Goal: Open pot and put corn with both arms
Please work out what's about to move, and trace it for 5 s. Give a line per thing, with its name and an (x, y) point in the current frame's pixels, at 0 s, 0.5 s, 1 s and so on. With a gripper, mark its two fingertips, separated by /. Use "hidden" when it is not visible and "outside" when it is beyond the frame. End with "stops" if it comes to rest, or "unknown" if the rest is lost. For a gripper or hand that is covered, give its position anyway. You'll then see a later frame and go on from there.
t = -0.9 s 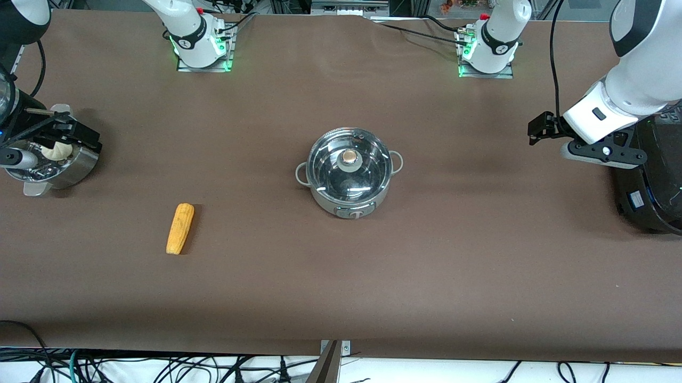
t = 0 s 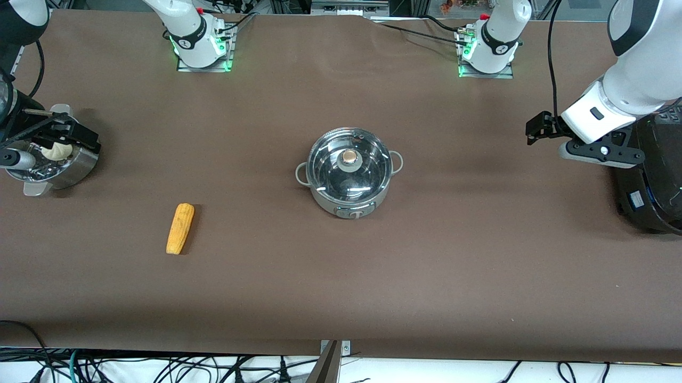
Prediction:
yellow corn cob: (180, 229) (180, 229) (180, 229) (180, 229) (180, 229) (180, 229) (187, 228) (216, 185) (288, 152) (338, 158) (343, 173)
glass pot lid: (350, 164) (350, 164) (350, 164) (350, 164) (350, 164) (350, 164) (404, 166) (489, 182) (505, 199) (490, 205) (489, 204)
robot's left gripper: (529, 141)/(570, 147) (446, 138)/(484, 143) (345, 156)/(379, 157) (328, 161)/(359, 163) (330, 158)/(361, 161) (341, 157)/(357, 159) (392, 156)/(411, 155) (522, 170)/(542, 175) (496, 198)/(513, 203) (488, 197)/(510, 203) (525, 154)/(565, 163)
robot's right gripper: (54, 145)/(96, 150) (54, 145)/(96, 150) (56, 147)/(98, 152) (112, 198)/(146, 202) (149, 216)/(177, 219) (162, 226)/(189, 229) (183, 229)/(196, 230) (196, 201)/(207, 201) (303, 150)/(304, 150) (345, 160)/(347, 160) (346, 167)/(348, 167)

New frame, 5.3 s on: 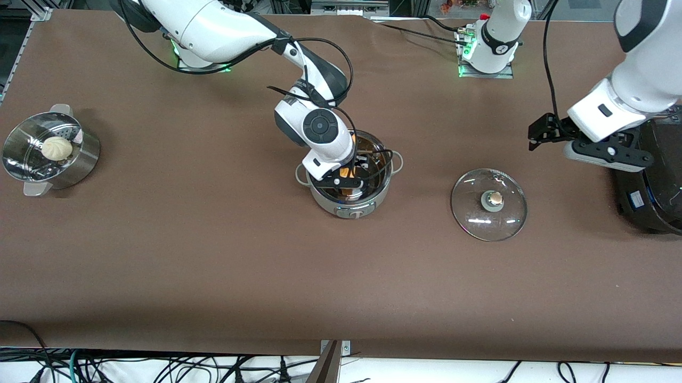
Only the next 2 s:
robot's left gripper: (532, 147)/(573, 156) (541, 155)/(582, 161) (542, 145)/(583, 151) stops
robot's right gripper: (347, 166)/(350, 166) (337, 167)/(360, 166) (320, 167)/(351, 168) (182, 182)/(218, 198) (75, 166)/(108, 187)

